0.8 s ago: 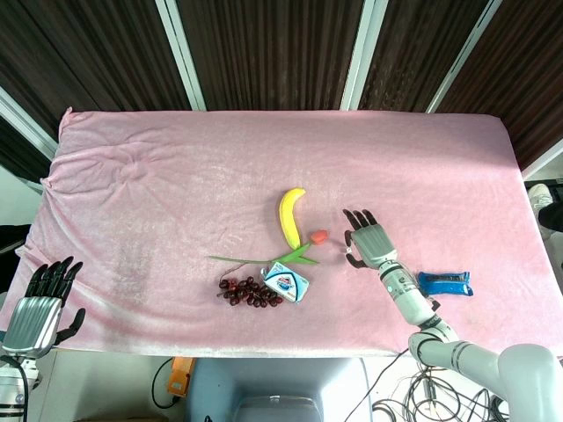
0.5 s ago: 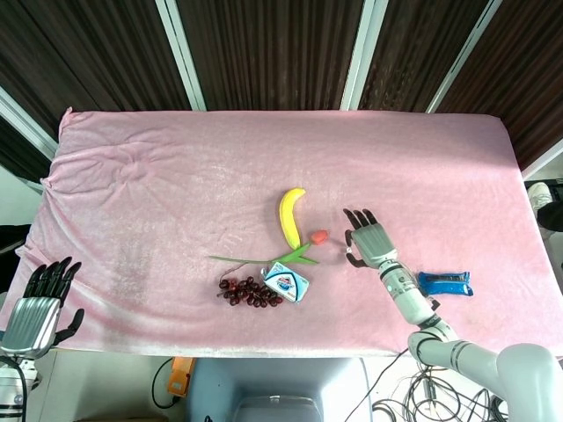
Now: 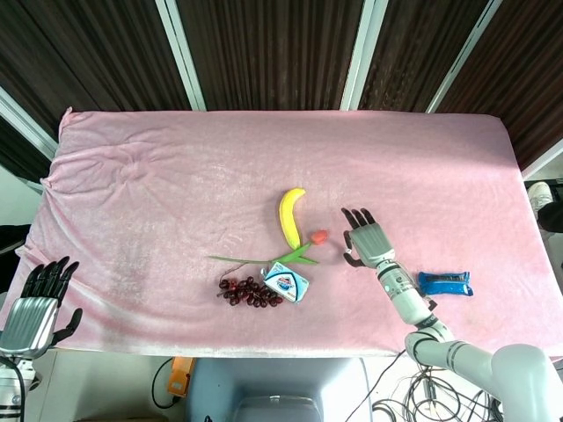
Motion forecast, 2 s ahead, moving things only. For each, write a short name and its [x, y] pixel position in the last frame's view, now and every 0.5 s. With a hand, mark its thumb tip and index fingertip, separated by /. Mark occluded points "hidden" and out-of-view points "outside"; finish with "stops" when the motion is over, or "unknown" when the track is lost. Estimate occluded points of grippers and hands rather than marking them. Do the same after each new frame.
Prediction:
small white die: [348, 251] [349, 238] [369, 248] [384, 256] [384, 256]
right robot hand: [346, 254]/[350, 248] [347, 242]/[352, 235] [372, 257]/[376, 221] [402, 278]/[406, 217] [441, 311]/[451, 250]

